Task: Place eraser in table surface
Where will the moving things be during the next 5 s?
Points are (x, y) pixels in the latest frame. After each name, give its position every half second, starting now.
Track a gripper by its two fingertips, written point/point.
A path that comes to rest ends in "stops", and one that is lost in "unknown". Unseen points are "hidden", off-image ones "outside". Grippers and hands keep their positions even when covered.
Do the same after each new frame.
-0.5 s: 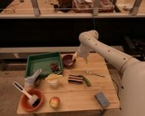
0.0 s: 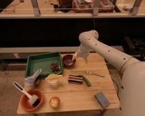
robot's right gripper: (85, 63)/(73, 60) (85, 63)/(73, 60) (85, 63)/(73, 60) (85, 63)/(73, 60) (84, 64)/(72, 62) (82, 72)/(69, 74) (81, 74)/(68, 78) (76, 73)/(66, 80) (79, 73)/(70, 81) (77, 77)/(69, 84) (75, 79)/(72, 81)

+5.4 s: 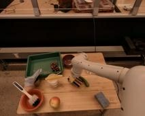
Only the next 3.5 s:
striped eraser: (75, 81) (79, 76) (82, 72) (78, 73) (73, 80) (71, 84) (71, 85) (72, 85)
robot's right gripper: (74, 80)/(73, 80) (76, 75)/(75, 76) (79, 70)/(78, 70) (74, 70)/(73, 71) (69, 79)/(68, 79) (68, 82)/(65, 83) (73, 80)/(61, 84) (76, 80)/(63, 84)

